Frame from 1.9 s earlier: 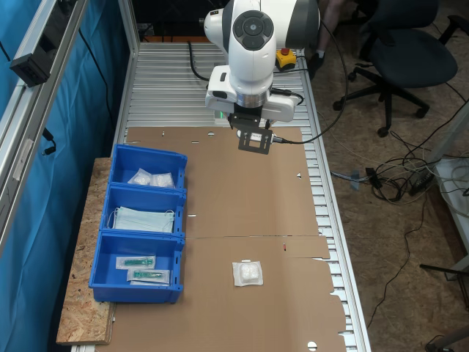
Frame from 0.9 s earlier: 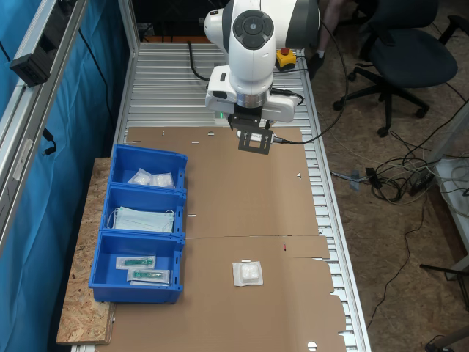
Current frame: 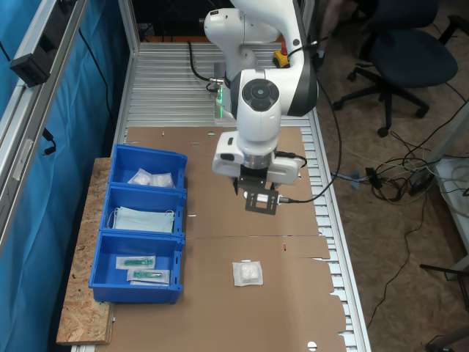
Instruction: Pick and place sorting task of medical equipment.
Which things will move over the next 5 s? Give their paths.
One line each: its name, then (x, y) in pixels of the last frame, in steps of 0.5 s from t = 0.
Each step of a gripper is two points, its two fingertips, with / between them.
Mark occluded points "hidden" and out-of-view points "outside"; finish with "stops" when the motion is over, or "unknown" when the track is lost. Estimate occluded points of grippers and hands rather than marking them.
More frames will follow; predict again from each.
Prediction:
gripper: (238, 193)/(268, 198) (237, 219)/(266, 225) (238, 231)/(267, 236) (235, 251)/(263, 257) (230, 258)/(257, 265) (236, 264)/(264, 271) (240, 264)/(267, 271) (239, 264)/(266, 271) (238, 264)/(264, 271) (236, 268)/(263, 274) (236, 268)/(262, 275)

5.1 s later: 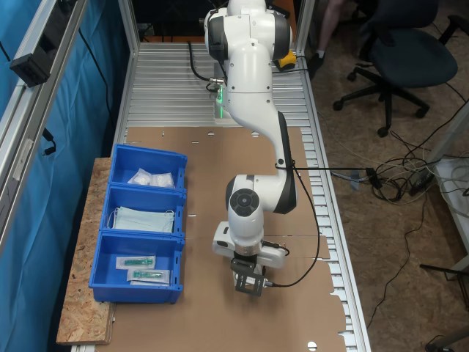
white gauze packet: (248, 274) (248, 274) (248, 274) (248, 274) (248, 274) (247, 269) (242, 247) (223, 200) (189, 172) (161, 161) (149, 157)
gripper: (236, 269)/(262, 275) (236, 270)/(262, 276) (236, 270)/(262, 276) (236, 270)/(262, 276) (245, 273)/(253, 275) (247, 272)/(251, 273) (244, 248)/(248, 249) (225, 198)/(229, 199) (187, 166)/(190, 167) (160, 152)/(163, 155) (156, 151)/(158, 154)

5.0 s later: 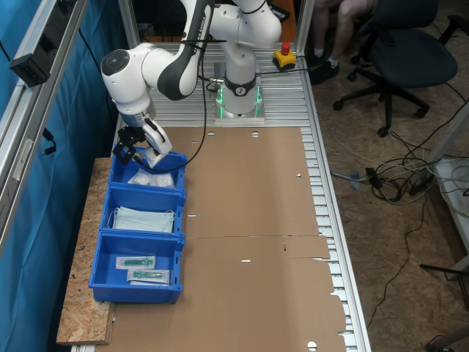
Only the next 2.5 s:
white gauze packet: (149, 157) (148, 157) (147, 157) (142, 175) stops
gripper: (156, 151)/(158, 154) (154, 152)/(157, 155) (154, 153)/(156, 155) (150, 150)/(157, 158) (147, 147)/(161, 162) (166, 156)/(189, 168)

